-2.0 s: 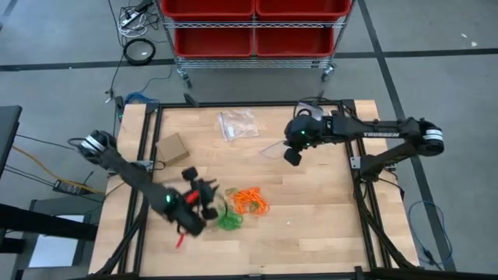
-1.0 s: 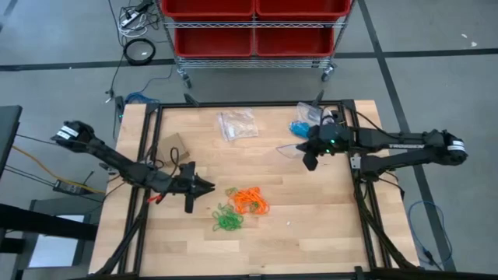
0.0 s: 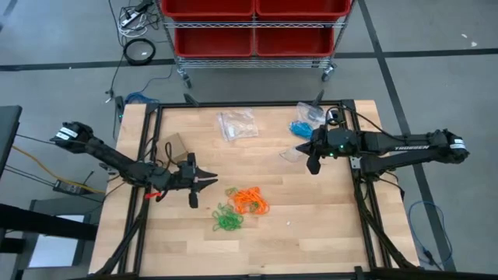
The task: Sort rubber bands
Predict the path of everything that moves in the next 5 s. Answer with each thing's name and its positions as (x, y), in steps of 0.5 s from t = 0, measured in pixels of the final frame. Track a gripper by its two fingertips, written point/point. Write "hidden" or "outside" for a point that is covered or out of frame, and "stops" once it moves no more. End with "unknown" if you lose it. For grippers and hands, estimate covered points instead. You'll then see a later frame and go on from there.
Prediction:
clear zip bag: (293, 155) (293, 156) (293, 157) (292, 158) (289, 160) (286, 162) stops

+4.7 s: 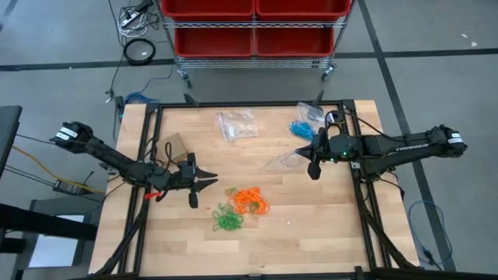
clear zip bag: (284, 162) (286, 165) (288, 167) (290, 170) (290, 171) (290, 172) (289, 173) (289, 173) (289, 173) (287, 175) (282, 178)
green rubber band: (223, 208) (223, 208) (223, 208) (223, 208) (223, 208) (223, 208) (223, 208) (223, 208) (223, 208) (235, 199) (254, 184)
robot's left gripper: (218, 176)/(218, 180) (218, 176)/(218, 180) (218, 176)/(218, 180) (218, 176)/(218, 180) (218, 175)/(218, 179) (215, 164)/(216, 168) (221, 181)/(221, 185) (221, 199)/(222, 206) (221, 203)/(221, 210) (224, 210)/(224, 210) (251, 181)/(251, 181)
robot's right gripper: (296, 151)/(296, 151) (296, 152)/(296, 152) (298, 160)/(298, 160) (299, 162)/(299, 162) (297, 163)/(297, 163) (296, 164)/(296, 164) (296, 164)/(296, 164) (296, 164)/(296, 164) (295, 165)/(295, 165) (295, 165)/(295, 165) (286, 169)/(286, 169)

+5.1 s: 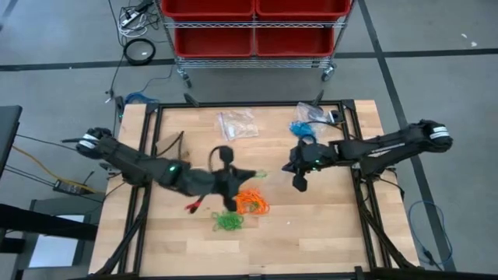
clear zip bag: (279, 177) (276, 168) (273, 161) (275, 160) (279, 160) (285, 160) (294, 157) (300, 153) (298, 152) (294, 153) (288, 156)
green rubber band: (260, 174) (263, 168) (266, 163) (268, 160) (273, 161) (285, 166) (300, 167) (309, 161) (307, 160) (301, 162) (294, 165)
green rubber band: (218, 215) (218, 215) (218, 215) (218, 215) (218, 215) hidden hidden hidden hidden (240, 194) (255, 172)
robot's left gripper: (256, 173)/(256, 173) (270, 170)/(270, 170) (263, 159)/(263, 159) (262, 155)/(261, 157) (267, 148)/(266, 156) (241, 181)/(240, 190) (224, 206)/(223, 215) (216, 213)/(216, 221) (215, 216)/(215, 219) (226, 199)/(226, 199) (253, 156)/(253, 156)
robot's right gripper: (282, 169)/(282, 169) (270, 157)/(270, 157) (276, 152)/(276, 152) (276, 153)/(276, 153) (276, 154)/(276, 154) (297, 148)/(297, 148) (311, 146)/(311, 146) (314, 143)/(314, 143) (312, 142)/(312, 142) (310, 142)/(310, 142) (300, 154)/(300, 154)

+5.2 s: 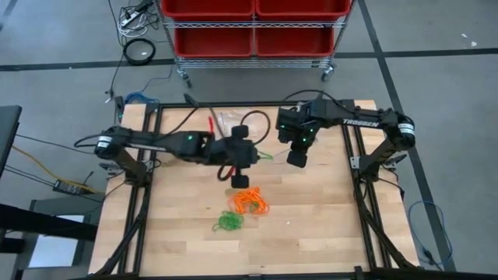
green rubber band: (291, 166) (287, 166) (286, 166) (286, 166) (284, 166) (283, 167) stops
green rubber band: (265, 156) (272, 155) (274, 157) (275, 159) stops
green rubber band: (236, 219) (236, 219) (236, 219) (236, 219) (236, 219) (236, 219) (236, 219) (239, 212) (239, 196) (236, 194) hidden
green rubber band: (233, 219) (233, 219) (233, 219) (233, 219) (233, 219) hidden (233, 219) (236, 212) (237, 198) (234, 195) hidden
robot's left gripper: (259, 157)/(259, 158) (267, 158)/(267, 158) (270, 159)/(270, 159) (269, 154)/(270, 158) (246, 172)/(245, 178) (230, 202)/(230, 208) (231, 211)/(231, 216) (231, 215)/(231, 215) (238, 187)/(238, 188) (226, 191)/(226, 191) (221, 173)/(221, 173)

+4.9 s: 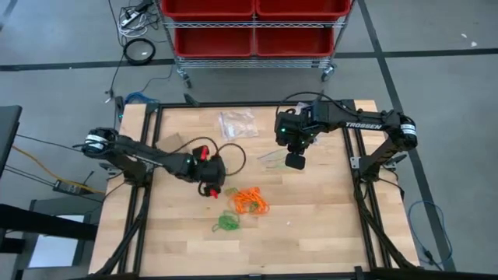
green rubber band: hidden hidden (224, 177) (225, 178) hidden hidden (251, 172) (248, 165) (244, 158) hidden hidden
robot's left gripper: (216, 169)/(216, 169) (220, 176)/(221, 181) (216, 180)/(218, 185) (226, 176)/(228, 181) (229, 180)/(230, 183) (243, 186)/(243, 186) (257, 177)/(257, 177) (247, 170)/(247, 170) (242, 162)/(242, 162) (243, 158)/(243, 158) (229, 169)/(229, 170)

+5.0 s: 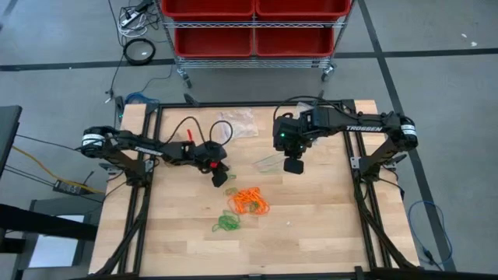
green rubber band: (270, 165) (269, 166) (267, 169) stops
green rubber band: hidden (237, 161) (255, 160) (262, 161) (265, 163) (265, 167) (266, 166) (265, 163) (265, 164) (261, 167) (260, 169)
robot's left gripper: (229, 169)/(229, 170) (240, 164)/(240, 164) (253, 162)/(253, 162) (264, 166)/(264, 166) (264, 169)/(264, 169) (265, 175)/(265, 175) (265, 174)/(265, 174) (265, 161)/(265, 161) (264, 168)/(264, 169) (263, 161)/(263, 167) (240, 142)/(241, 149)
robot's right gripper: (286, 156)/(286, 156) (285, 156)/(285, 156) (284, 159)/(284, 159) (279, 163)/(279, 163) stops

